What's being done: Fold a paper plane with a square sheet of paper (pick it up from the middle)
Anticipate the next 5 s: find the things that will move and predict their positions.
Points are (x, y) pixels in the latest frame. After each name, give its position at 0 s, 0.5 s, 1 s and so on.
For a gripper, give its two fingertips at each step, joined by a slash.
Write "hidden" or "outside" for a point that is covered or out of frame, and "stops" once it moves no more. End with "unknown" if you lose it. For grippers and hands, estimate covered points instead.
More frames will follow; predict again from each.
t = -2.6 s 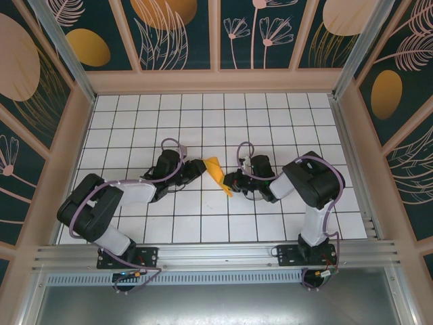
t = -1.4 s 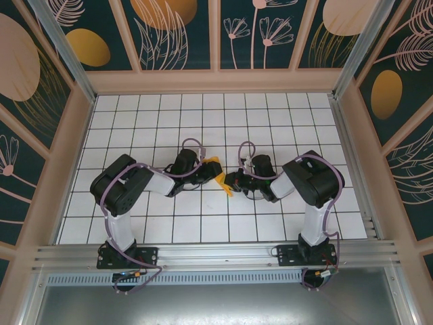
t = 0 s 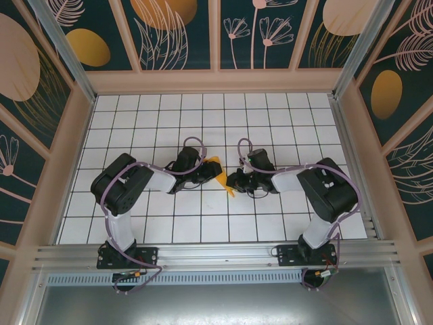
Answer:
robot's right gripper: (226, 184)/(227, 185) (228, 187)/(228, 187) (228, 188)/(231, 189) (230, 189)/(232, 190) (230, 188)/(233, 190) (230, 191)/(235, 192) (233, 192)/(235, 192) (234, 187)/(237, 187) (220, 183)/(220, 183) (226, 187)/(227, 187) (227, 187)/(227, 187)

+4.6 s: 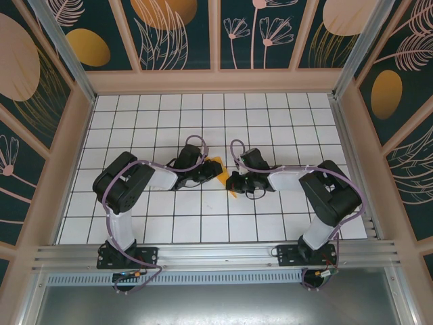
robot's right gripper: (227, 187)/(227, 187) (227, 187)/(227, 187) (221, 188)/(222, 188) (227, 189)/(227, 189) (228, 188)/(229, 188) (231, 182)/(237, 183) stops

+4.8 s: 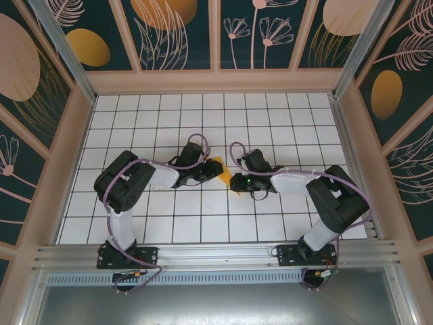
robot's right gripper: (232, 186)/(236, 186) (233, 186)/(236, 186) (233, 187)/(234, 187) (235, 181)/(238, 182) (223, 190)/(224, 190) (229, 192)/(229, 192) (230, 192)/(231, 193) (231, 187)/(238, 188) stops

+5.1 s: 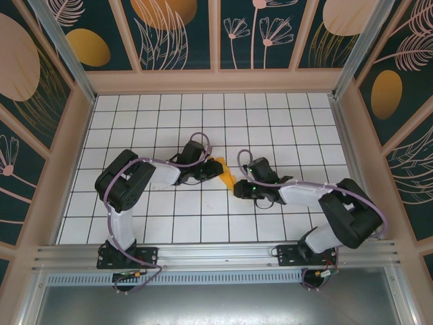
robot's left gripper: (221, 173)/(223, 172) (221, 173)/(223, 172) (221, 173)/(223, 172) (221, 173)/(223, 172) (221, 173)/(223, 172) (221, 173)/(223, 172) (221, 173)/(223, 172) (220, 172)/(222, 171) (218, 168)/(221, 167) (209, 159)/(212, 158) (205, 158)/(209, 156)
robot's right gripper: (235, 191)/(240, 191) (228, 188)/(229, 188) (231, 191)/(232, 191) (235, 192)/(236, 193) (235, 194)/(236, 194) (237, 196)/(238, 196) stops

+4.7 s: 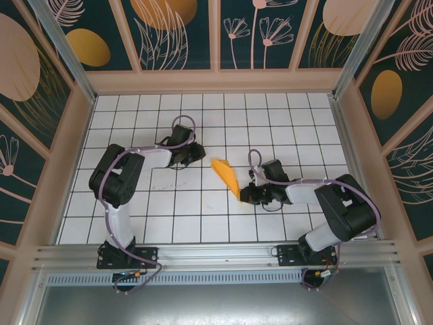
robot's left gripper: (199, 155)/(203, 154) (225, 167)/(228, 166) (232, 176)/(236, 175) (231, 175)/(234, 174) (230, 174)/(233, 173) (229, 174)/(233, 173) (228, 174)/(232, 172) (216, 166)/(221, 164) (198, 154)/(204, 151) (210, 164)/(224, 162) (210, 169)/(220, 169)
robot's right gripper: (239, 199)/(240, 199) (239, 199)/(240, 199) (239, 199)/(240, 199) (241, 200)/(241, 200) (246, 204)/(247, 204) (235, 184)/(236, 184) (234, 189)/(234, 189) (234, 189)/(234, 189) (233, 190)/(234, 190) (252, 167)/(257, 170) (244, 174)/(251, 177)

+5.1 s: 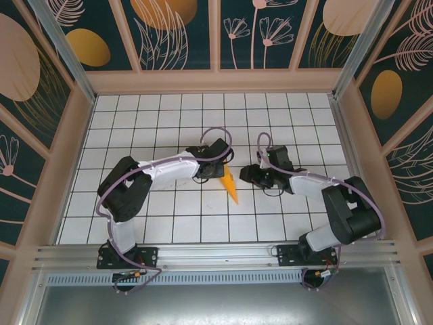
orange folded paper: (226, 179) (225, 180) (224, 181) (224, 181) (223, 174) (226, 156) (226, 157) (225, 160) (225, 157) stops
robot's left gripper: (208, 171)/(216, 170) (205, 174)/(208, 173) (205, 175)/(207, 174) (205, 175)/(207, 175) (201, 169)/(207, 168) (174, 163)/(184, 160) (168, 165)/(178, 162) (168, 165)/(178, 161) (168, 166)/(177, 162) (161, 160)/(174, 155) (121, 153)/(144, 141)
robot's right gripper: (240, 176)/(247, 179) (229, 178)/(236, 181) (223, 182)/(231, 184) (222, 185)/(229, 186) (224, 185)/(225, 185) (229, 157)/(231, 157) (228, 164)/(230, 164) (226, 164)/(231, 165) (222, 161)/(233, 161) (238, 133)/(253, 135) (306, 147)/(322, 154)

